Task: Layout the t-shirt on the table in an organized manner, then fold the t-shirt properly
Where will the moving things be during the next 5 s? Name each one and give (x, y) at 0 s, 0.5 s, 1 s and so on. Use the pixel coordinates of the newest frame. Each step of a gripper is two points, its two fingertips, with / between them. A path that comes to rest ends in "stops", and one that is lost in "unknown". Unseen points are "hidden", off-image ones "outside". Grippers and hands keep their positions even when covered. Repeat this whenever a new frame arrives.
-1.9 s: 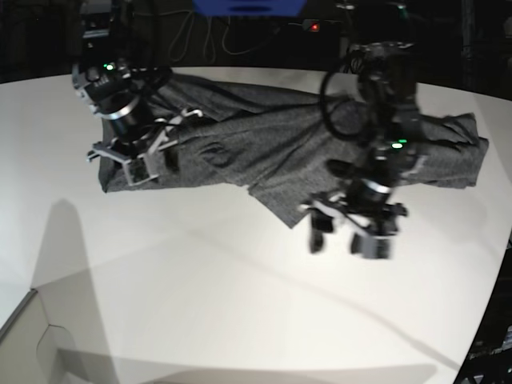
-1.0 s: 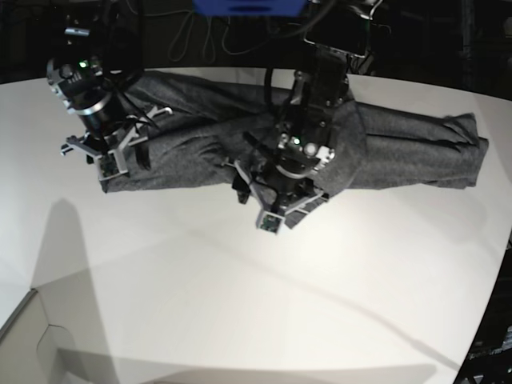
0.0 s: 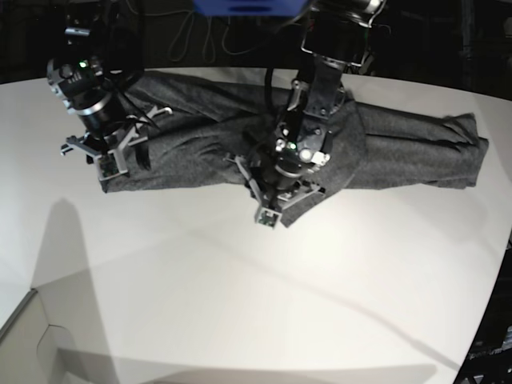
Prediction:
robot's left gripper: (262, 195)/(254, 192) (308, 225)/(306, 225) (423, 194)/(422, 195) (463, 170)/(462, 171) (495, 199)/(494, 200) (483, 165)/(482, 166) (485, 217)/(484, 217) (482, 174)/(482, 174) (486, 149)/(485, 149) (489, 141)/(480, 153) outside/(495, 165)
robot's right gripper: (149, 165)/(131, 171) (148, 163)/(130, 169) (153, 161)/(136, 168) (158, 157)/(142, 165) (158, 156)/(141, 164) (158, 155)/(142, 163) (159, 155)/(142, 163) (160, 150)/(143, 158) stops

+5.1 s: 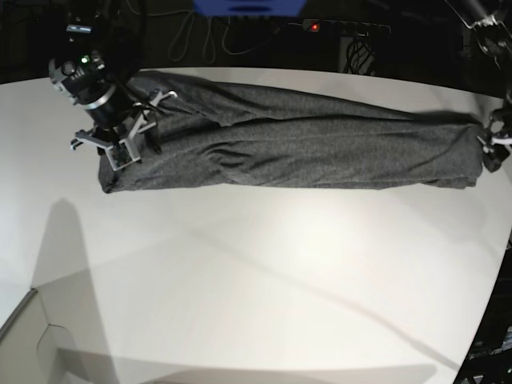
dark grey t-shirt: (281, 140) (281, 140) (281, 140) (282, 140) (289, 140) (296, 141) (304, 142) (289, 142) (277, 142) (266, 142) (261, 141)
robot's left gripper: (510, 152)/(489, 170) (485, 176)/(455, 178) (488, 157)/(461, 161) (476, 164)/(450, 168) (464, 163)/(461, 164) (488, 159)/(485, 160) (498, 192)/(495, 192) (449, 179)/(444, 179) (349, 187)/(344, 185) (293, 189)/(288, 187) (262, 177)/(258, 174)

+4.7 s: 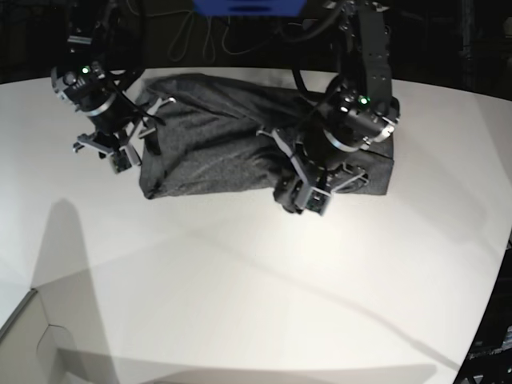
dark grey t-shirt: (262, 142) (260, 141) (257, 139) (257, 138) (257, 138) (257, 138) (255, 138) (254, 138) (253, 138) (252, 137) (259, 138)
robot's left gripper: (284, 184)/(280, 182) (260, 176)/(255, 173) (250, 169)/(238, 161) (268, 192)/(249, 178) (289, 165)/(271, 154) (249, 140)/(245, 137) (230, 151)/(230, 150) (222, 152)/(221, 151) (273, 168)/(238, 140) (376, 174)/(338, 162) (378, 159)/(343, 151)
robot's right gripper: (160, 150)/(144, 158) (160, 156)/(144, 164) (160, 155)/(143, 163) (160, 154)/(144, 161) (161, 154)/(145, 161) (162, 149)/(146, 156) (160, 147)/(144, 154) (161, 147)/(145, 154) (154, 150)/(123, 161) (167, 143)/(137, 151) (158, 132)/(129, 137)

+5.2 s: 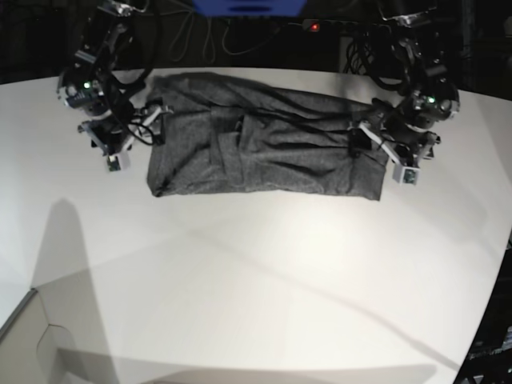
dark grey t-shirt: (264, 138) (271, 138) (275, 138) (264, 144) (270, 144) (278, 143) (300, 140) (320, 140) (327, 139) (329, 139) (335, 135)
robot's left gripper: (391, 157)/(355, 151) (394, 151)/(358, 146) (401, 152)/(364, 146) (438, 160)/(400, 159) (419, 130)/(419, 130) (384, 154)/(384, 154) (370, 161)/(370, 161) (378, 159)/(377, 159) (401, 153)/(401, 153) (454, 151)/(454, 151) (486, 140)/(486, 140)
robot's right gripper: (162, 134)/(134, 139) (201, 126)/(173, 135) (188, 134)/(186, 134) (166, 165)/(165, 166) (199, 156)/(197, 157) (247, 150)/(245, 152) (344, 152)/(342, 154) (382, 155)/(381, 157) (401, 163)/(400, 164) (401, 160)/(401, 161) (409, 127)/(408, 128)

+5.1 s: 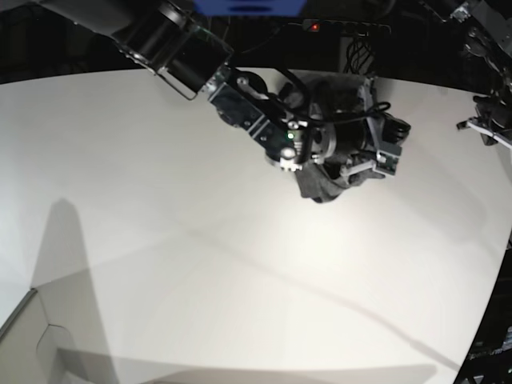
robot's left gripper: (485, 140)/(485, 140) (485, 138)/(485, 138) (484, 144)/(484, 144) (485, 143)/(485, 143) (484, 138)/(484, 138) (484, 139)/(484, 139) (498, 138)/(498, 138) (498, 139)/(498, 139) (499, 139)/(499, 139) (469, 155)/(452, 162) (415, 145)/(396, 151)
robot's right gripper: (409, 125)/(409, 128) (420, 164)/(410, 186) (344, 164)/(330, 183) (354, 121)/(342, 141) (367, 147)/(356, 166) (400, 137)/(392, 161) (367, 107)/(353, 134) (375, 64)/(365, 90) (401, 64)/(394, 95) (312, 148)/(292, 174) (291, 147)/(278, 161)

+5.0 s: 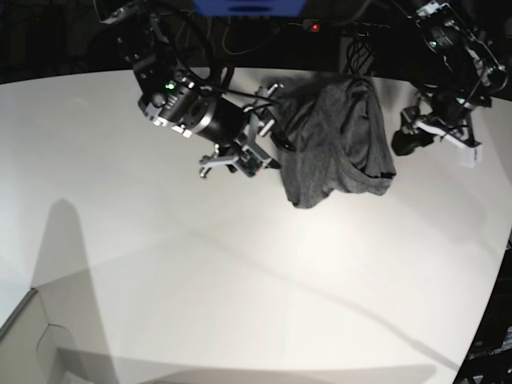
dark grey t-shirt: (334, 140) (336, 139) (342, 139) (341, 140) (338, 139) (338, 139) (338, 139) (328, 141) (306, 140) (282, 153) (242, 180)
robot's left gripper: (415, 145)/(396, 151) (379, 156)/(362, 161) (393, 154)/(375, 159) (394, 156)/(377, 161) (390, 174)/(374, 180) (421, 142)/(401, 150) (402, 135)/(376, 148) (361, 153)/(334, 161) (328, 149)/(318, 149) (306, 178)/(301, 176) (246, 206)/(244, 200)
robot's right gripper: (291, 147)/(278, 161) (290, 154)/(289, 154) (331, 161)/(330, 162) (291, 165)/(290, 166) (289, 148)/(288, 148) (263, 153)/(256, 160) (259, 143)/(250, 152) (247, 150)/(237, 159) (209, 170)/(198, 177) (153, 184)/(141, 189) (107, 173)/(95, 176)

